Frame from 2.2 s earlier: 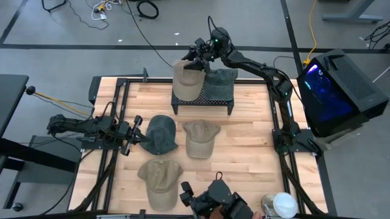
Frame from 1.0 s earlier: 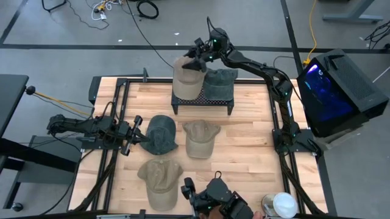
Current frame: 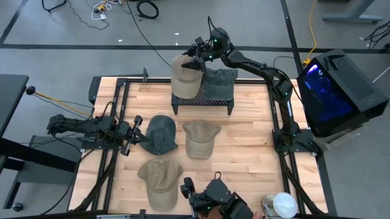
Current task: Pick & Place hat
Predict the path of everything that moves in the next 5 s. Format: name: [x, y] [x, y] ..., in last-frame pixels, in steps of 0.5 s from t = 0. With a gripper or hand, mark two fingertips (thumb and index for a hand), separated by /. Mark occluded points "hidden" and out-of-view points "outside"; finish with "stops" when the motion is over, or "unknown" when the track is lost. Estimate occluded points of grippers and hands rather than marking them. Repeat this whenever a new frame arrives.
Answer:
tan baseball cap: [186, 77] [186, 78] [186, 78] [186, 78] [187, 80] [186, 81] [182, 87] [183, 92] [186, 90] stops
robot's right gripper: [181, 66]/[179, 58] [184, 70]/[179, 62] [183, 70]/[179, 62] [183, 69]/[179, 62] [182, 67]/[180, 64] [181, 67]/[181, 67] [178, 76]/[178, 76] [178, 80]/[178, 80] [181, 76]/[181, 76] stops

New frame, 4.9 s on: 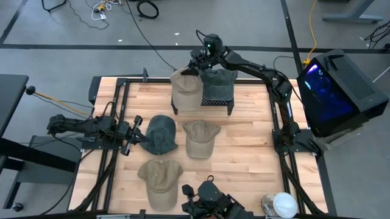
human hand: outside outside outside [213, 214]/[202, 217] [217, 213]/[203, 216] [224, 214]/[205, 204] outside outside outside outside outside
robot's right gripper: [181, 74]/[181, 74] [180, 71]/[180, 71] [181, 71]/[181, 71] [181, 71]/[182, 66] [182, 72]/[182, 63] [186, 64]/[187, 55] [192, 65]/[190, 55] [191, 83]/[189, 72] [189, 101]/[186, 90] [194, 118]/[190, 105] [195, 127]/[190, 114]

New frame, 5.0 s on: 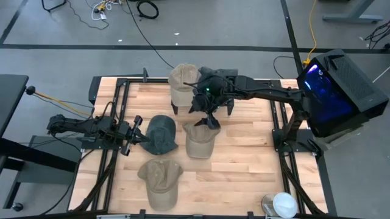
robot's right gripper: [195, 127]/[190, 114] [199, 136]/[193, 123] [208, 139]/[203, 126] [215, 137]/[209, 125] [214, 137]/[208, 125] [209, 132]/[202, 121] [210, 134]/[199, 127] [207, 135]/[197, 130] [207, 133]/[196, 129] [207, 133]/[196, 129] [206, 134]/[200, 131]

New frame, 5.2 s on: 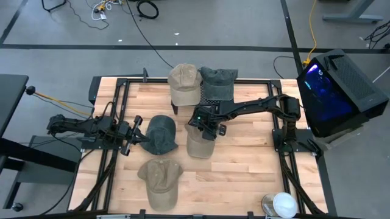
tan baseball cap: [201, 139] [200, 137] [199, 133] [196, 127] [192, 119] [186, 105] [187, 90] [187, 86] [187, 82] stops
robot's right gripper: [205, 132]/[201, 131] [202, 131]/[202, 130] [201, 127]/[201, 127] [202, 124]/[201, 124] [198, 110]/[198, 110] [194, 99]/[194, 99] [195, 84]/[195, 84] [192, 78]/[191, 78] [194, 75]/[194, 75] [192, 76]/[192, 76] [191, 77]/[191, 77]

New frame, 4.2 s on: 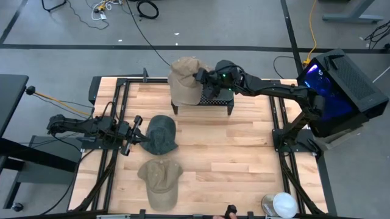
human hand: [232, 214]/[214, 217] [230, 211]/[213, 215] [229, 209]/[212, 213] [229, 207]/[211, 211] [231, 205]/[213, 207] [231, 204]/[215, 205] [231, 205]/[215, 209] [230, 206]/[214, 213] outside outside outside
robot's right gripper: [194, 75]/[194, 75] [191, 77]/[191, 77] [191, 76]/[191, 76] [192, 75]/[191, 75] [192, 73]/[192, 73] [193, 74]/[191, 73] [190, 74]/[188, 71] [186, 81]/[186, 76] [181, 95]/[182, 89] [180, 118]/[180, 112] [191, 133]/[191, 127]

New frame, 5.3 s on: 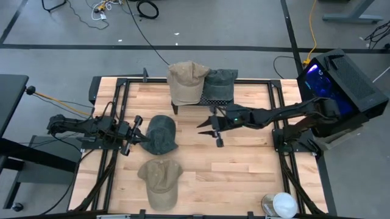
robot's right gripper: [198, 133]/[197, 128] [212, 130]/[212, 128] [225, 130]/[225, 130] [234, 131]/[234, 131] [237, 132]/[237, 132] [240, 132]/[240, 132] [241, 130]/[241, 130] [244, 128]/[244, 128] stops

